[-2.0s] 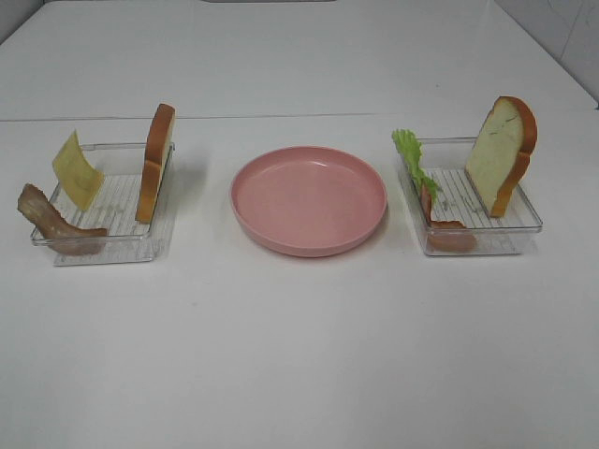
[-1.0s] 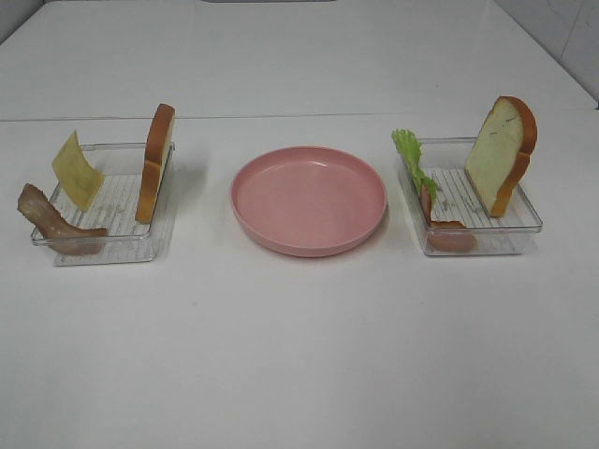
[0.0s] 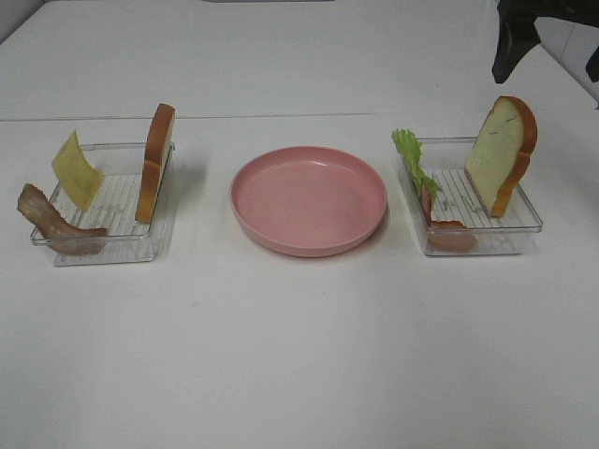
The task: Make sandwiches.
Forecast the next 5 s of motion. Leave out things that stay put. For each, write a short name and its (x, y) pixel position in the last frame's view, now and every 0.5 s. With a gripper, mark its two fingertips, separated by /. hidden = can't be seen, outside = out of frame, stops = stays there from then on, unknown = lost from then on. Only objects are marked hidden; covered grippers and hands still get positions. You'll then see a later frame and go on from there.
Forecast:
bread slice: (501, 155) (501, 155) (501, 155) (499, 156) (497, 156) (504, 141) (524, 63) (448, 18) (344, 69) (322, 117) (299, 164)
right gripper: (498, 82)/(592, 81) (496, 96)/(583, 97) (485, 122)/(564, 126) (485, 144)/(542, 143) (497, 152)/(527, 143) (504, 137)/(533, 128) (530, 79)/(558, 69) outside (346, 49)/(375, 51) (322, 100)/(349, 102) (299, 152)/(324, 154)

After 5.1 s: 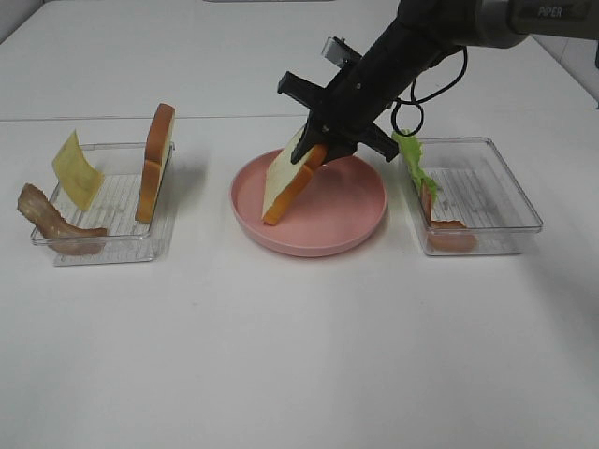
bread slice: (295, 174) (295, 178) (304, 176) (320, 196) stops
green lettuce leaf: (415, 166) (415, 166) (415, 166) (415, 166) (415, 166) (415, 166) (415, 166) (416, 167) (403, 156) (378, 136) (354, 124)
right gripper: (294, 162)/(319, 165) (290, 164)/(322, 168) (279, 150)/(342, 174) (307, 129)/(369, 146) (353, 128)/(419, 132) (372, 141)/(437, 137) (375, 163)/(437, 156) (387, 172)/(425, 166) (386, 156)/(405, 153) (372, 132)/(384, 128) (357, 116)/(363, 112)

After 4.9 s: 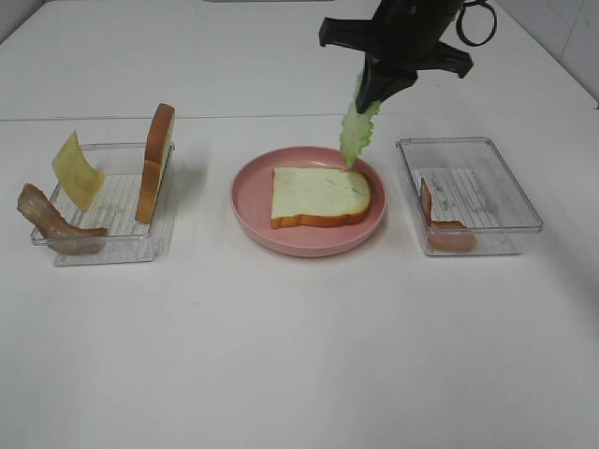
green lettuce leaf: (358, 120) (338, 139) (318, 159) (304, 177) (315, 185) stops
right gripper: (360, 112)/(367, 109) (344, 131)/(350, 127) (327, 150)/(333, 146) (309, 165)/(325, 162) (291, 165)/(354, 165) (308, 161)/(384, 155) (334, 157)/(414, 147) (370, 186)/(453, 175) (385, 220)/(468, 207) (387, 222)/(455, 210) (393, 216)/(445, 208)

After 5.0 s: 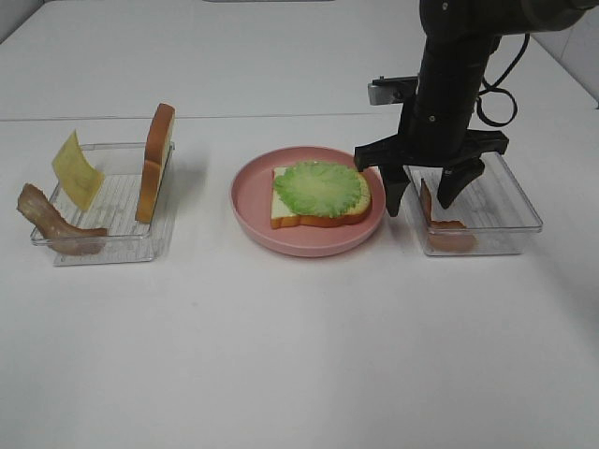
reddish bacon strip: (443, 225) (443, 225) (443, 225) (432, 218) (362, 191) (293, 165) (260, 163) (274, 169) (301, 174) (302, 181) (304, 186)
right gripper: (393, 216)/(445, 208) (406, 211)/(431, 208) (418, 209)/(430, 206) (413, 201)/(421, 196) (351, 171)/(359, 168) (290, 141)/(297, 140) (255, 134)/(262, 135) (277, 146)/(284, 145) (324, 157)/(331, 155) (325, 158)/(340, 156) (299, 164)/(373, 158)

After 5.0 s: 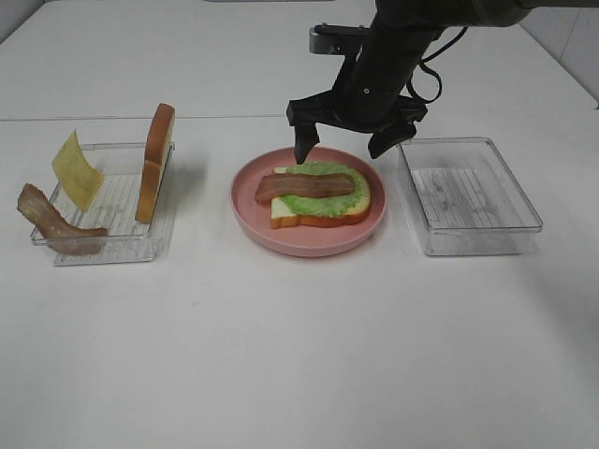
right gripper: (299, 164)/(373, 158) (375, 135)/(452, 131) (460, 128)/(546, 126) (532, 171)/(597, 172) outside outside outside outside outside outside outside

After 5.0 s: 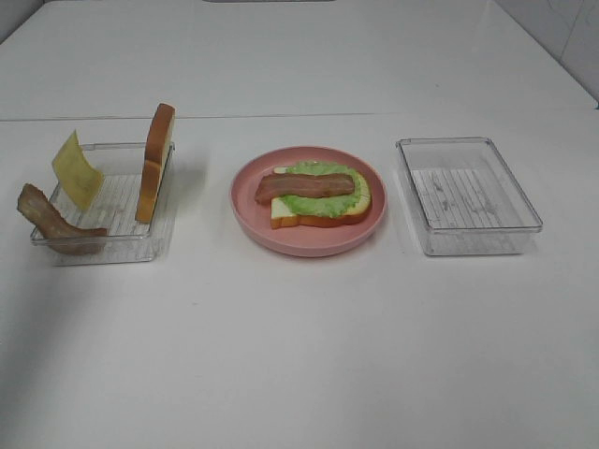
brown bacon strip: (57, 225) (57, 225) (57, 225) (57, 225) (57, 225) (57, 225) (58, 226) (43, 216) (15, 182) (25, 80) hidden
left gripper: outside outside (60, 207)/(0, 215) (67, 213)/(0, 220) (49, 213)/(0, 214) (40, 211)/(3, 212) (37, 210)/(18, 210) (23, 197)/(15, 196) (1, 152)/(0, 152) (1, 37)/(0, 37) outside

